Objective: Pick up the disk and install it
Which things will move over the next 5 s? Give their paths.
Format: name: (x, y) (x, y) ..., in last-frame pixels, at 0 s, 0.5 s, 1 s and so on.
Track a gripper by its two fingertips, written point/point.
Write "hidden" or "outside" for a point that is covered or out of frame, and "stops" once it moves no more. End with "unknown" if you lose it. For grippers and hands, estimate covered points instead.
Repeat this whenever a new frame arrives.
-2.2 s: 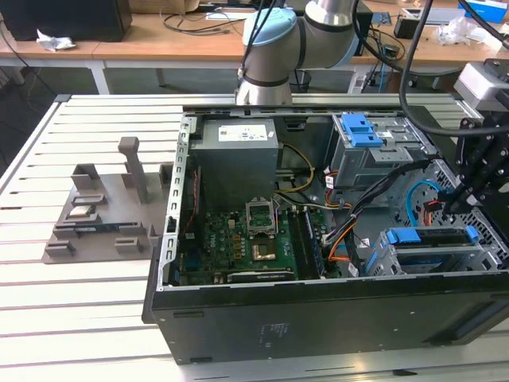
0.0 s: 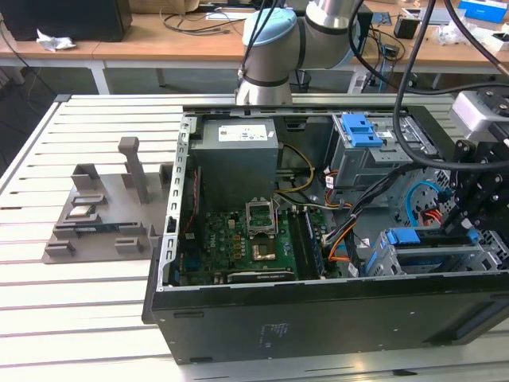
black robot gripper: (441, 226)/(449, 234) (451, 211)/(459, 220) (457, 201)/(466, 211) (458, 197)/(469, 211) (458, 193)/(471, 210) (459, 189)/(474, 210) (452, 184)/(467, 206) (441, 181)/(455, 203) (436, 185)/(450, 206) (434, 191)/(445, 208) (435, 200)/(441, 206)

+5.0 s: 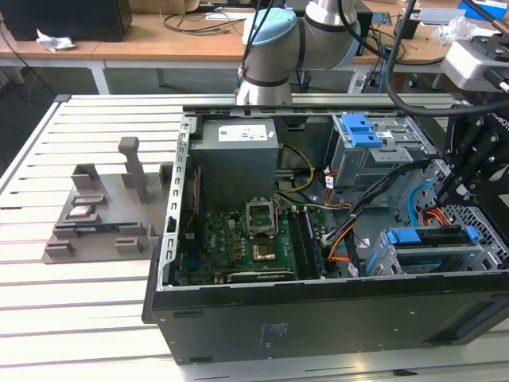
blue SATA cable: (421, 198) (420, 200) (420, 204) (419, 206) stops
black robot gripper: (435, 200)/(441, 206) (435, 203)/(440, 209) (434, 212)/(439, 218) (433, 219)/(438, 224) (432, 221)/(437, 227) (431, 223)/(436, 229) (430, 226)/(434, 232) (429, 228)/(434, 233) stops

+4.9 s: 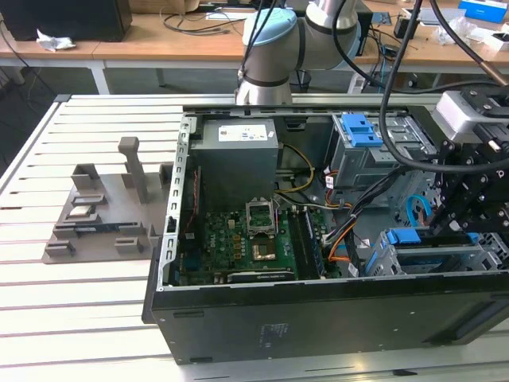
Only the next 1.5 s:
black robot gripper: (429, 228)/(436, 236) (436, 217)/(445, 227) (443, 208)/(452, 218) (448, 201)/(457, 209)

